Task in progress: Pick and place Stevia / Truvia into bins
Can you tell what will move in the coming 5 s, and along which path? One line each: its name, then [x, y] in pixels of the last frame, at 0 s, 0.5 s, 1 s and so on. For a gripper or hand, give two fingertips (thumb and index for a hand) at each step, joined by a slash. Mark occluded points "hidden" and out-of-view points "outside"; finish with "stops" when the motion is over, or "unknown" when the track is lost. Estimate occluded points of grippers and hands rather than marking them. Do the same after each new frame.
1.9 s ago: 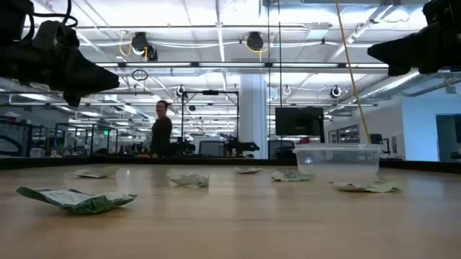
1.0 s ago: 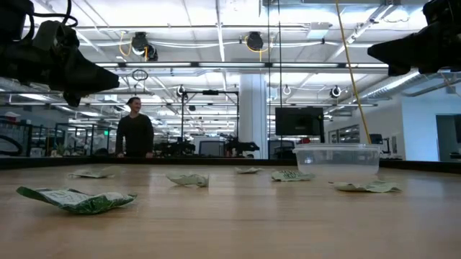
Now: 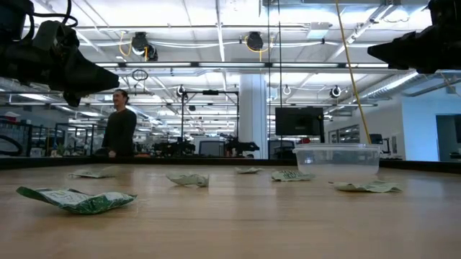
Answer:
hand on the left: outside [80, 153]/[76, 155] [70, 144]/[65, 146] [53, 129]/[48, 132] [54, 83]/[52, 77] [42, 79]/[35, 70] [40, 76]/[31, 69] [36, 74]/[25, 66] [25, 73]/[12, 66] outside outside
hand on the right: [109, 154]/[112, 157] [113, 155]/[115, 157] outside outside [71, 153]/[74, 156] outside outside outside outside outside outside
robot's left gripper: [120, 84]/[119, 79] [120, 84]/[119, 80] [120, 37]/[117, 26] outside outside outside outside outside outside stops
robot's right gripper: [373, 60]/[371, 61] [371, 59]/[369, 59] outside outside outside outside [253, 78]/[257, 86] [255, 145]/[260, 147] [257, 154]/[258, 155] [259, 168]/[261, 168] [256, 170]/[258, 171]

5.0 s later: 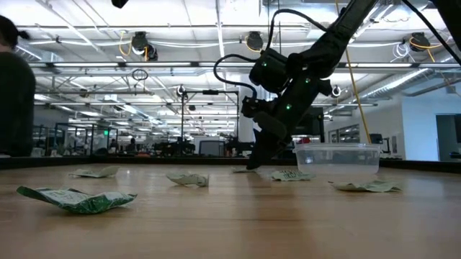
pale green sweetener packet: [245, 170] [248, 162] [325, 112] [351, 141] [350, 155] [350, 167] stops
pale green sweetener packet: [94, 173] [94, 173] [94, 173] [94, 173] [94, 173] [94, 173] [94, 173] [94, 173] [94, 173] [98, 170] [224, 79]
robot's left gripper: outside outside outside outside outside [157, 4]/outside [149, 64]/[152, 56] [133, 137]/[140, 135] [108, 168]/[115, 168] [111, 167]/[112, 167] [232, 65]/[232, 65]
robot's right gripper: [256, 170]/[258, 171] [256, 152]/[256, 152] [327, 102]/[327, 102] [362, 137]/[362, 137] [358, 154]/[358, 154] [338, 140]/[341, 142] [277, 50]/[279, 58] [277, 55]/[279, 62] stops

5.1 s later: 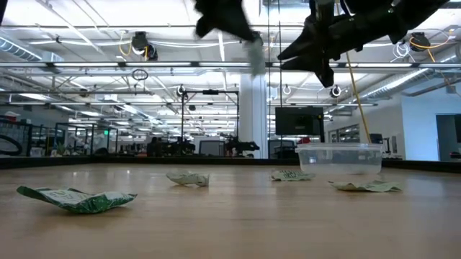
pale green sweetener packet: [256, 56] [275, 69] [318, 112] [316, 136] [331, 159] stops
pale green sweetener packet: hidden hidden hidden hidden hidden hidden hidden hidden [457, 160] [381, 120] [328, 94]
robot's left gripper: [254, 39]/[254, 39] [270, 51]/[270, 51] [317, 93]/[317, 93] [315, 119]/[315, 119] [311, 123]/[315, 122] [310, 123]/[319, 119] [310, 122]/[320, 118] [310, 122]/[320, 118] [302, 87]/[311, 81] outside outside
robot's right gripper: [280, 58]/[282, 66] [360, 100]/[363, 108] [408, 108]/[412, 116] [426, 115]/[431, 122] outside outside outside outside outside [368, 97]/[368, 97] [336, 78]/[336, 78]

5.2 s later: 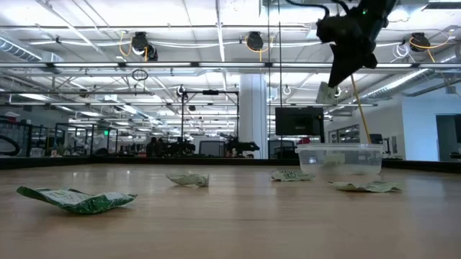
pale green sweetener packet: [327, 94] [333, 127] [336, 158] [336, 163] stops
robot's left gripper: outside outside outside outside [212, 7]/outside outside outside outside outside outside outside
robot's right gripper: [333, 84]/[333, 84] [339, 114]/[339, 114] [348, 137]/[349, 137] [334, 123]/[339, 127] [282, 26]/[284, 35] outside outside [284, 106]/[282, 108] [298, 149]/[296, 151] [300, 166]/[295, 165] [296, 153]/[289, 152]

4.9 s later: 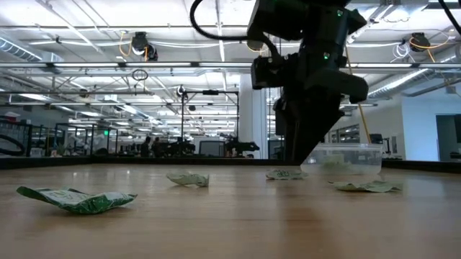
pale green sweetener packet: [287, 175] [286, 175] [286, 173] [293, 123] [339, 135] [342, 148] [345, 160] [347, 165] stops
robot's right gripper: [300, 156]/[294, 155] [302, 171]/[295, 170] [304, 179]/[301, 177] [299, 116]/[299, 116] [347, 131]/[347, 130] [333, 140]/[332, 139] [340, 160]/[338, 158] [331, 122]/[328, 123] [343, 34]/[330, 52] [374, 137]/[360, 142] [386, 178]/[372, 178]

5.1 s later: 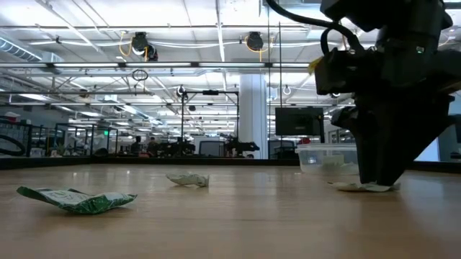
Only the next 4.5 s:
pale green sweetener packet: [367, 187] [366, 183] [355, 166] [343, 148] [343, 146] [350, 154] [357, 162] stops
robot's left gripper: outside outside outside outside outside outside outside [153, 24]/[155, 6] [155, 129]/[160, 118] [179, 176]/[185, 167]
robot's right gripper: [388, 178]/[375, 178] [376, 170]/[375, 170] [328, 101]/[328, 101] [353, 122]/[353, 122] [362, 142]/[362, 142] [365, 147]/[365, 147] [303, 87]/[303, 91] [264, 35]/[264, 46] [255, 15]/[255, 27] [255, 15]/[255, 27]

